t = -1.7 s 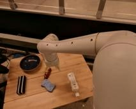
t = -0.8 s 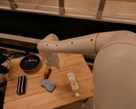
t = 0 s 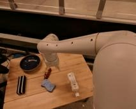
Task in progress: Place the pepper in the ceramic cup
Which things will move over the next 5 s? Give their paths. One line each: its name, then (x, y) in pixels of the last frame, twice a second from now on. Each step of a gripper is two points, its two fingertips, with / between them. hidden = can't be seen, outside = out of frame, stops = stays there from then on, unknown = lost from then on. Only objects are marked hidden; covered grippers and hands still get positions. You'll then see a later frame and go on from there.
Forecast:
robot's right gripper: (48, 72)/(61, 71) (48, 71)/(62, 70) (57, 62)/(70, 64) (60, 60)/(72, 62) (59, 60)/(71, 62) (57, 61)/(70, 63) (56, 62)/(69, 64) (55, 63)/(68, 64) (55, 65)/(67, 66) (54, 66)/(67, 67) (54, 67)/(67, 68)

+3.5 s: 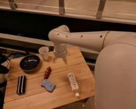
robot's right gripper: (55, 63)/(68, 64) (55, 65)/(67, 66) (54, 66)/(67, 67) (54, 67)/(67, 68) (54, 65)/(66, 66) (50, 59)/(62, 61) (50, 62)/(62, 64) (50, 63)/(62, 65) (48, 64)/(60, 66) (49, 65)/(61, 67) (49, 66)/(61, 67)

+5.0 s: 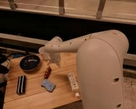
robot's right gripper: (49, 66)/(61, 67) (49, 67)/(61, 68) (49, 68)/(60, 70) (49, 69)/(61, 71) (49, 70)/(61, 72) (48, 70)/(60, 72) (46, 69)/(56, 70) (51, 70)/(54, 71) (46, 70)/(53, 71) (42, 69)/(55, 70) (40, 69)/(54, 70)

